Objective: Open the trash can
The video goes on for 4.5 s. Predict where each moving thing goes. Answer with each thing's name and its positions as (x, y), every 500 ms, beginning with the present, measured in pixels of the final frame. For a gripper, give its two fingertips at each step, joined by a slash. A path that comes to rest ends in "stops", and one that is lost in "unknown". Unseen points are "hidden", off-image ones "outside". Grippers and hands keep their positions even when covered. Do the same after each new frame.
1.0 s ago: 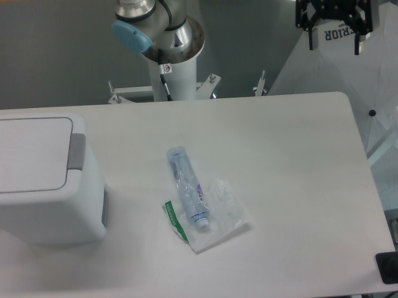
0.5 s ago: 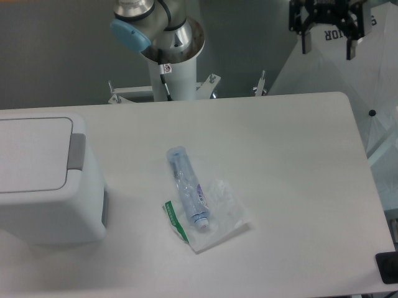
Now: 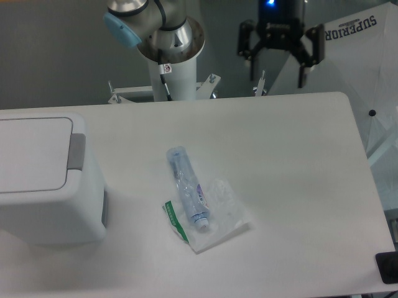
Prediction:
gripper: (299, 86)/(255, 80) (240, 113)/(194, 106) (180, 158)/(132, 150) (148, 168)/(100, 162) (131, 167)/(83, 159) (127, 168)/(79, 160) stops

